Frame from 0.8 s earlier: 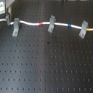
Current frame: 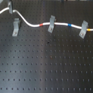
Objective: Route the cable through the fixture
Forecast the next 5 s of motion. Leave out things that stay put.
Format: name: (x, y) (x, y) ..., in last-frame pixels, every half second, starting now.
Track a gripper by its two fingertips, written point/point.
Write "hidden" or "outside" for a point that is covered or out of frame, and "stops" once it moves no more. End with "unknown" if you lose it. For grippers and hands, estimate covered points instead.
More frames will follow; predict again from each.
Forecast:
robot gripper: (11, 14)/(13, 13) (12, 14)/(14, 13) (13, 15)/(15, 14) (13, 15)/(15, 14) (13, 15)/(15, 14) (12, 14)/(14, 14) (12, 14)/(13, 14) (11, 13)/(13, 14) (11, 15)/(13, 15) (12, 16)/(13, 17) (12, 18)/(13, 19)

